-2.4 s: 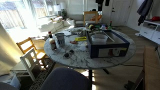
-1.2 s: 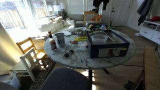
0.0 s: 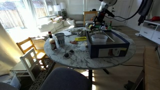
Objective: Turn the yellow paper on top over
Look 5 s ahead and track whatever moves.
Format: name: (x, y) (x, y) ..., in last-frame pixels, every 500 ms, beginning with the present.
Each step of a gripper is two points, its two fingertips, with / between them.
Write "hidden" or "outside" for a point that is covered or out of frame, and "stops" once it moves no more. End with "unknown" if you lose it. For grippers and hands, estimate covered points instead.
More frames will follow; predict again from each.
yellow paper with black print: (81, 39) (81, 39) (81, 39) (81, 39) (81, 39) (81, 39) (80, 39) (79, 37) (80, 33) (83, 29) (86, 28)
gripper: (100, 29)/(94, 27) (99, 29)/(93, 27) (95, 32)/(89, 30) (89, 37)/(84, 36) (87, 37)/(82, 36) (86, 38)/(82, 37) (84, 38)/(83, 38) (83, 36)/(83, 35) (82, 29)/(82, 29) (84, 24)/(84, 24) (87, 22)/(87, 22)

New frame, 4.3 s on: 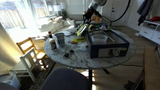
yellow paper with black print: (82, 30) (85, 28) (89, 26) (91, 27) (91, 28) (90, 29) (92, 28) (97, 26) hidden hidden hidden
grey and white cloth: (78, 30) (80, 29) (82, 29) (86, 28) (87, 29) (86, 30) (87, 29) (90, 28) (89, 29) (88, 31) (87, 32)
gripper: (83, 25)/(83, 25) (86, 22)/(86, 22) (91, 21)/(91, 21) (94, 23)/(94, 23) (91, 25)/(91, 26) (89, 27)/(88, 27) (91, 26)/(91, 26) (96, 24)/(95, 24) (95, 28)/(95, 29) (90, 30)/(90, 30) (84, 32)/(82, 32)

